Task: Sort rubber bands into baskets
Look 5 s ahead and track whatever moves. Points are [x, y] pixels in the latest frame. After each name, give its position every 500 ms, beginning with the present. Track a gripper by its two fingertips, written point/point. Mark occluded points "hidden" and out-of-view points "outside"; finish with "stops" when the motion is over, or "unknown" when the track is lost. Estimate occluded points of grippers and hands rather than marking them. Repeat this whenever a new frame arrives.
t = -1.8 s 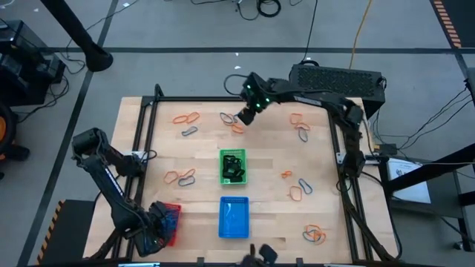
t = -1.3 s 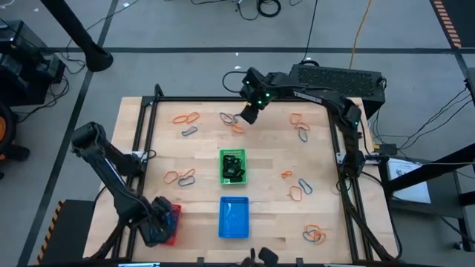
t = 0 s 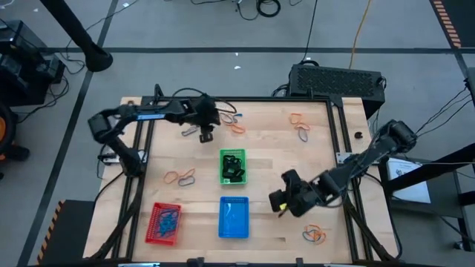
grey-blue rubber band: [227, 118] [227, 118] hidden hidden hidden [229, 117] [207, 148] [189, 176] hidden hidden hidden
robot's left gripper: [214, 122]/[215, 127] [218, 120]/[217, 126] [221, 117]/[220, 122] [223, 114]/[221, 119] [219, 122]/[218, 123] [212, 125]/[212, 125] [199, 147]/[199, 147] [177, 186]/[177, 186] [161, 225]/[161, 225] [157, 232]/[157, 232] [165, 227]/[165, 228]
robot's right gripper: [271, 197]/[276, 195] [272, 204]/[278, 202] [275, 203]/[280, 201] [276, 204]/[281, 201] [276, 205]/[282, 203] [277, 207]/[282, 204] [273, 207]/[277, 203] [268, 212]/[272, 207] [275, 230]/[279, 226] [297, 234]/[301, 229] [309, 209]/[314, 203]

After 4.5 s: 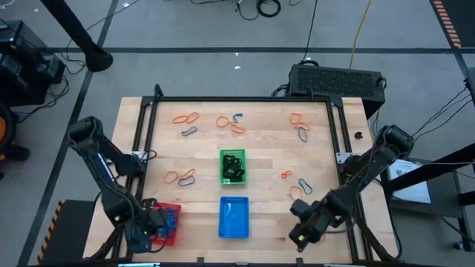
grey-blue rubber band: [305, 186] [305, 186] hidden hidden hidden hidden [257, 202] [254, 205] [253, 209] [237, 204] [226, 199]
robot's left gripper: [157, 232]/[157, 232] [165, 227]/[165, 228] [162, 222]/[163, 231] [180, 209]/[181, 218] [212, 198]/[211, 208] [243, 198]/[241, 207] [258, 205]/[253, 217] [258, 202]/[254, 213] [256, 208]/[255, 209] [251, 205]/[251, 205] [207, 212]/[207, 212]
robot's right gripper: [297, 234]/[301, 229] [309, 209]/[314, 203] [304, 193]/[309, 187] [306, 193]/[311, 189] [309, 195]/[310, 195] [282, 194]/[282, 194] [259, 207]/[259, 207] [257, 209]/[257, 209] [257, 209]/[257, 209] [263, 206]/[266, 199] [264, 207]/[266, 197]

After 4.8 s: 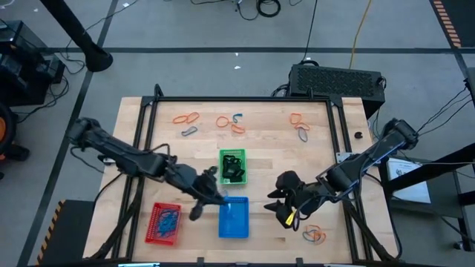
grey-blue rubber band: [226, 199] hidden hidden hidden hidden [168, 220] [168, 220] [168, 220] [168, 220] [168, 220] hidden
robot's left gripper: [227, 204]/[227, 204] [175, 225]/[175, 225] [170, 224]/[170, 225] [167, 219]/[167, 225] [180, 209]/[180, 216] [187, 175]/[186, 181] [191, 178]/[190, 185] [192, 180]/[192, 185] [192, 186]/[192, 186] [198, 200]/[198, 200] [170, 225]/[170, 225]
robot's right gripper: [265, 206]/[268, 197] [259, 205]/[262, 195] [256, 203]/[260, 193] [256, 205]/[261, 196] [257, 208]/[261, 199] [255, 200]/[260, 193] [256, 204]/[262, 198] [258, 213]/[264, 206] [261, 214]/[266, 206] stops

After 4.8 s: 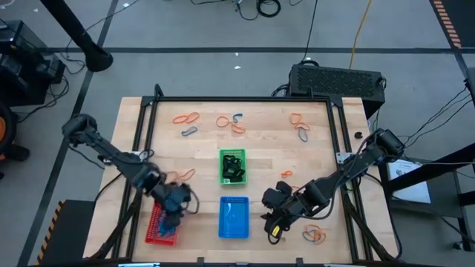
grey-blue rubber band: [189, 131] [189, 131] [189, 131] [189, 131] hidden hidden hidden hidden [181, 161] hidden hidden
robot's left gripper: [183, 217]/[183, 217] [171, 222]/[171, 222] [163, 214]/[164, 218] [205, 179]/[204, 184] [202, 135]/[203, 137] [189, 131]/[191, 134] [190, 130]/[193, 135] [188, 140]/[188, 140] [179, 163]/[179, 163] [165, 197]/[165, 197] [163, 220]/[163, 220]
robot's right gripper: [262, 216]/[265, 207] [263, 217]/[265, 206] [264, 216]/[266, 205] [270, 215]/[277, 210] [259, 203]/[267, 199] [259, 193]/[266, 187] [258, 187]/[264, 181] [257, 187]/[263, 181] [252, 185]/[258, 178] [240, 168]/[246, 161] [244, 121]/[250, 118]

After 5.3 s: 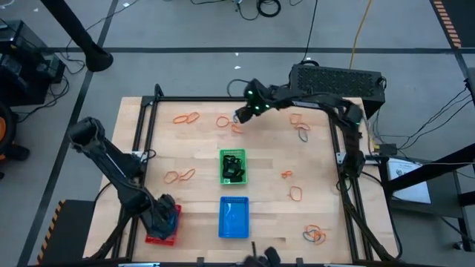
robot's left gripper: [164, 225]/[164, 225] [165, 226]/[165, 226] [164, 225]/[165, 227] [160, 226]/[163, 230] [160, 226]/[163, 230] [161, 226]/[164, 229] [156, 228]/[159, 232] [164, 217]/[166, 223] [194, 170]/[196, 177] [225, 115]/[229, 120] [234, 114]/[239, 118]
robot's right gripper: [242, 116]/[248, 113] [234, 118]/[240, 114] [237, 122]/[243, 117] [237, 122]/[242, 117] [234, 118]/[240, 114] [232, 116]/[236, 112] [230, 116]/[233, 111] [236, 107]/[239, 102] [258, 116]/[262, 111] [274, 154]/[279, 150] [273, 167]/[278, 164]

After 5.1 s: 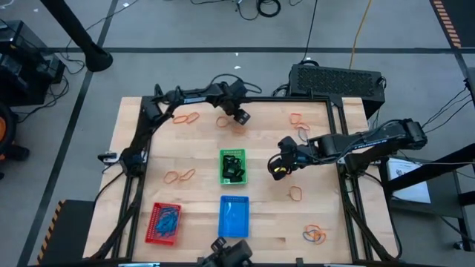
twisted blue rubber band: hidden hidden hidden hidden [225, 125] [202, 160] [179, 199] [166, 215] [170, 219] stops
robot's left gripper: [236, 115]/[241, 119] [233, 115]/[238, 119] [235, 117]/[238, 119] [238, 119]/[238, 120] [225, 120]/[225, 120] [197, 158]/[197, 158] [174, 200]/[174, 200] [158, 217]/[158, 217] [160, 219]/[162, 221] [160, 219]/[164, 228] [189, 197]/[190, 205]
robot's right gripper: [273, 167]/[278, 164] [269, 167]/[274, 164] [265, 169]/[269, 166] [264, 172]/[268, 169] [265, 172]/[269, 168] [284, 155]/[289, 151] [305, 136]/[311, 134] [303, 137]/[309, 135] [303, 138]/[307, 137] [303, 137]/[303, 137] [278, 137]/[278, 137]

